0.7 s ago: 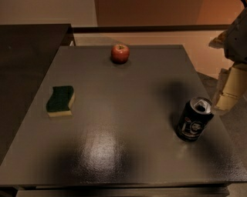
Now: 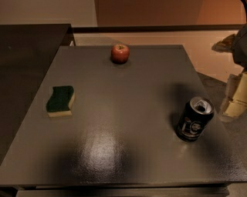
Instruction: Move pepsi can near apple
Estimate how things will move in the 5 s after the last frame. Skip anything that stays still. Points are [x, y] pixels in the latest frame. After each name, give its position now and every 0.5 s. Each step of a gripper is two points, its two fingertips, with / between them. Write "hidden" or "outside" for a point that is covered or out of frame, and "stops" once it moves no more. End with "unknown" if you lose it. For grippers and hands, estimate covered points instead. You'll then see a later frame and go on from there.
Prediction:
dark blue Pepsi can: [195, 119] [195, 119] [195, 119] [195, 119] [195, 119] [194, 118] [192, 115] [181, 93] [170, 70] [160, 54] [152, 49]
robot gripper: [212, 48]/[223, 119] [209, 57]/[225, 126] [204, 66]/[221, 132] [198, 77]/[215, 138] [192, 87]/[209, 143] [189, 97]/[198, 129] [188, 94]/[193, 123] [178, 74]/[180, 100] [169, 55]/[167, 76] [160, 41]/[156, 58] [153, 38]/[148, 53]

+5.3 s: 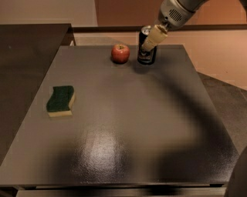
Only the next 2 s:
dark blue Pepsi can: [147, 45] [145, 47] [143, 50] [141, 53] [139, 54]
robot gripper: [148, 36]/[143, 49] [145, 38]/[140, 51] [144, 40]/[139, 52] [142, 42]/[137, 54] [140, 44]/[135, 55]

